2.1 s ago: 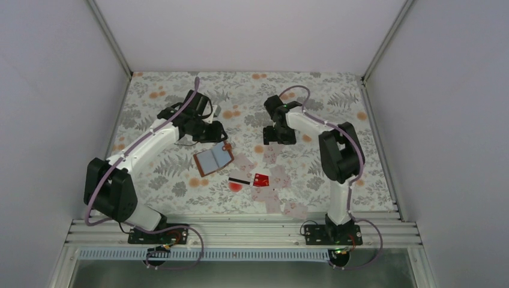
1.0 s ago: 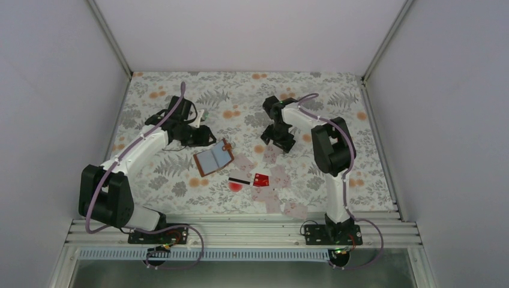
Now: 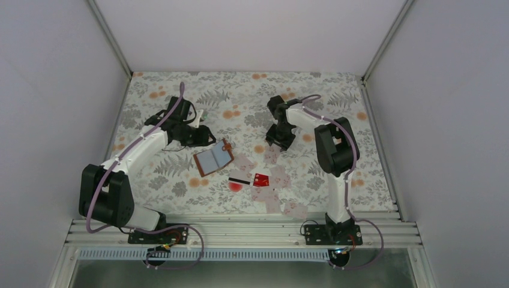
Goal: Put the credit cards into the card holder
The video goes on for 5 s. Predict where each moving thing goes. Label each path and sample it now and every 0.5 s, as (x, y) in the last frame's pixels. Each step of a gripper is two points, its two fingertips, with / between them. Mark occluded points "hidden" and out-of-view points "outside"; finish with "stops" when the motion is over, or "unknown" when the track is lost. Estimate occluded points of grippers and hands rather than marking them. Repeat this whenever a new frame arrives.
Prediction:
robot's left gripper: (208, 141)/(215, 140) (208, 140)/(215, 140) (203, 136)/(211, 135) (187, 146)/(198, 144) (217, 158)/(228, 162) (267, 169)/(272, 184) (284, 183)/(287, 190) (284, 195)/(286, 201) (285, 196)/(287, 200) (283, 199)/(285, 202) (284, 203)/(285, 206)
robot's right gripper: (272, 145)/(282, 151) (283, 160)/(294, 163) (279, 148)/(292, 150) (273, 136)/(288, 137) (274, 160)/(294, 161) (293, 145)/(315, 156) (301, 174)/(322, 188) (298, 191)/(318, 207) (293, 200)/(311, 218) (292, 201)/(308, 220) (293, 205)/(305, 219)

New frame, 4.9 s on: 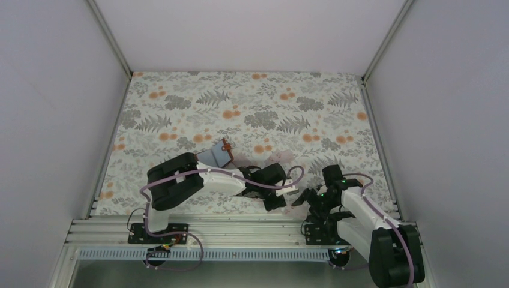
pale pink card: (295, 210) (296, 210) (295, 207) (293, 204) (293, 192) (290, 158) (275, 129) (249, 126) (237, 151) stops
robot's left gripper: (284, 203)/(285, 206) (286, 203)/(287, 206) (286, 203)/(287, 206) (286, 203)/(287, 206) (282, 196)/(284, 199) (270, 143)/(281, 160) (233, 103)/(252, 124) (227, 115)/(237, 131) (229, 134)/(233, 142) (232, 148)/(234, 153) (234, 150)/(235, 153)
robot's right gripper: (293, 205)/(305, 219) (293, 207)/(303, 219) (293, 205)/(303, 216) (295, 201)/(299, 206) (298, 198)/(299, 198) (296, 160)/(297, 160) (285, 125)/(286, 125) (254, 127)/(254, 126) (245, 149)/(244, 149) stops

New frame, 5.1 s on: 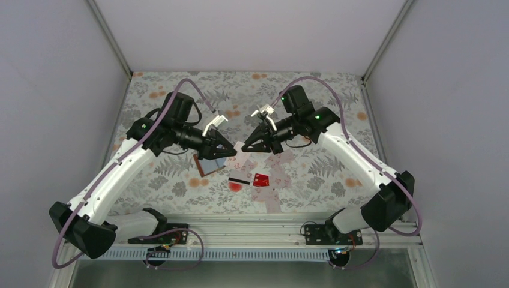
pale pink card: (237, 155) (232, 148) (220, 148) (206, 160) (208, 161) (210, 159) (213, 158) (216, 158) stops
robot's left gripper: (235, 150)/(235, 153) (235, 150)/(236, 151) (213, 140)/(213, 140) (202, 161)/(202, 161) (205, 157)/(205, 157) (208, 154)/(208, 154) (210, 154)/(210, 154) (213, 153)/(214, 153) stops
robot's right gripper: (242, 150)/(242, 149) (242, 151)/(240, 145) (235, 137)/(241, 126) (219, 141)/(225, 138) (215, 142)/(218, 141) (224, 145)/(225, 144) (229, 152)/(230, 152) stops

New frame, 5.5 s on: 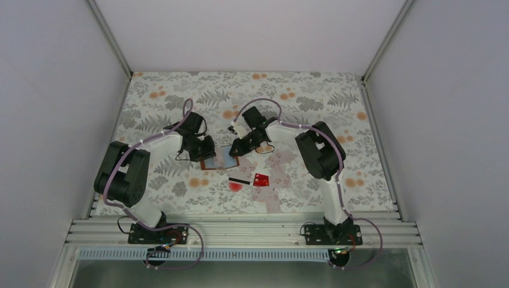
brown card holder: (219, 158) (220, 158) (221, 158) (222, 158) (219, 158) (214, 158) (214, 158) (216, 158) (217, 157) (224, 156) (229, 154)
pale pink card: (220, 158) (224, 158) (227, 158) (228, 158) (228, 157) (223, 155) (223, 155) (224, 157) (227, 157) (233, 155) (237, 155)
robot's left gripper: (215, 155)/(215, 155) (219, 156)/(219, 156) (221, 156)/(221, 156) (221, 156)/(226, 154) (217, 155)/(229, 151) (189, 147)/(206, 144) (187, 170)/(194, 169) (186, 171)/(193, 170) (185, 169)/(193, 167) (188, 164)/(195, 163) (199, 155)/(206, 153)
robot's right gripper: (230, 155)/(231, 155) (231, 155)/(231, 155) (236, 145)/(241, 144) (235, 151)/(240, 151) (236, 151)/(240, 150) (238, 146)/(243, 145) (231, 151)/(239, 149) (219, 155)/(231, 146) (232, 153)/(242, 144) (239, 149)/(244, 145) (244, 149)/(244, 149)

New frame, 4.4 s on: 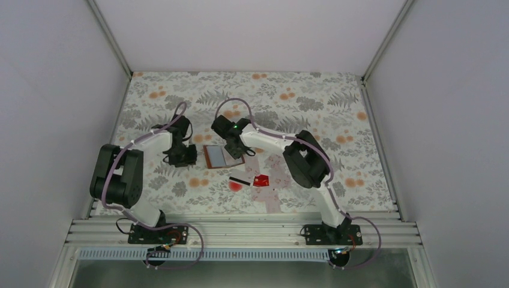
brown card holder: (224, 156) (228, 155) (233, 152) (241, 150) (243, 151) (244, 152) (245, 151) (245, 152) (245, 151) (243, 150) (248, 152)
robot's left gripper: (187, 164)/(195, 163) (198, 155)/(205, 154) (211, 145)/(217, 143) (229, 145)/(235, 143) (233, 145)/(239, 145) (237, 146)/(242, 146) (238, 143)/(242, 144) stops
robot's right gripper: (239, 150)/(245, 145) (243, 148)/(243, 148) (245, 149)/(246, 149) (247, 145)/(247, 144) (252, 146)/(259, 145) (252, 152)/(260, 149) (259, 154)/(265, 150) (259, 161)/(262, 155) (255, 155)/(258, 149) (251, 152)/(253, 149) (257, 154)/(259, 151)

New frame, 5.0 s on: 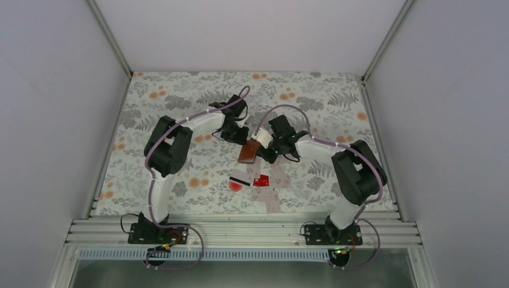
robot's left gripper: (240, 143)/(245, 144) (239, 142)/(244, 143) (232, 149)/(237, 150) (242, 153)/(246, 154) stops
robot's right gripper: (257, 154)/(259, 151) (257, 153)/(259, 151) (259, 157)/(261, 155) (258, 154)/(259, 153) (253, 161)/(258, 155) (255, 156)/(263, 146) (273, 159)/(277, 158) (264, 164)/(266, 164) (263, 160)/(264, 159) (267, 156)/(268, 156) (263, 158)/(264, 158)

